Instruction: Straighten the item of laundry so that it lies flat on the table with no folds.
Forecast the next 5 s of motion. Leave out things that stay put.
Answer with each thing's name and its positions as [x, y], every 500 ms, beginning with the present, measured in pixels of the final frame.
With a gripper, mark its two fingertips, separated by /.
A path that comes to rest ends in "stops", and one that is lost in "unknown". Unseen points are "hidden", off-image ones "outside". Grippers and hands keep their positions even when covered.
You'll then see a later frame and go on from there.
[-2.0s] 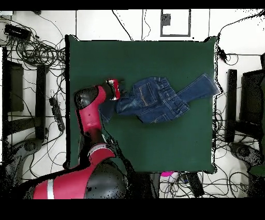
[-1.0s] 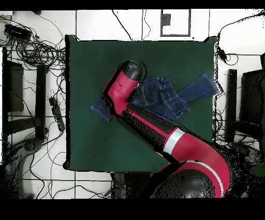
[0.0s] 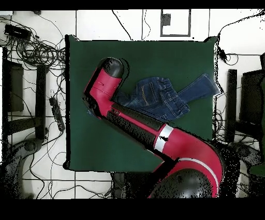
gripper: [107, 79]/[114, 83] [111, 80]/[119, 83] [121, 78]/[129, 80] [126, 75]/[134, 76] [133, 74]/[141, 75] [141, 73]/[149, 73] [147, 70]/[155, 69] [153, 70]/[162, 68] [166, 80]/[174, 79] [170, 86]/[178, 85] [170, 85]/[178, 85]

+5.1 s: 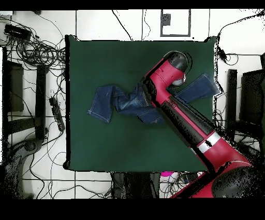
blue jeans: [154, 99] [154, 99] [154, 99] [154, 100] [154, 100] [154, 100] [154, 100] [153, 100] [152, 101] [150, 102] [149, 102]
gripper: [170, 85]/[178, 85] [170, 86]/[177, 86] [169, 87]/[176, 87] [167, 88]/[175, 88] [166, 89]/[174, 89] [164, 90]/[172, 90] [164, 89]/[172, 90] [165, 88]/[172, 90] [160, 87]/[167, 89] [150, 90]/[158, 91] [142, 91]/[150, 92]

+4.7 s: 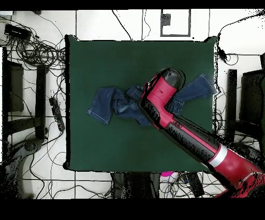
blue jeans: [149, 102] [149, 102] [148, 102] [148, 102] [151, 102] [154, 100] [159, 97] [181, 97] [207, 91] [227, 77] [232, 70]
gripper: [148, 91]/[156, 92] [141, 91]/[148, 93] [145, 87]/[145, 87] [145, 84]/[145, 84] [158, 93]/[158, 93] [188, 97]/[188, 97] [203, 99]/[203, 99] [231, 104]/[231, 104] outside outside outside

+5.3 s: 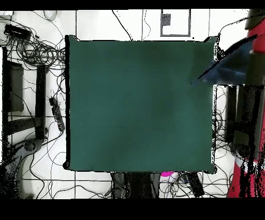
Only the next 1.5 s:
blue jeans: [234, 66] [237, 71] [239, 76] [240, 79]

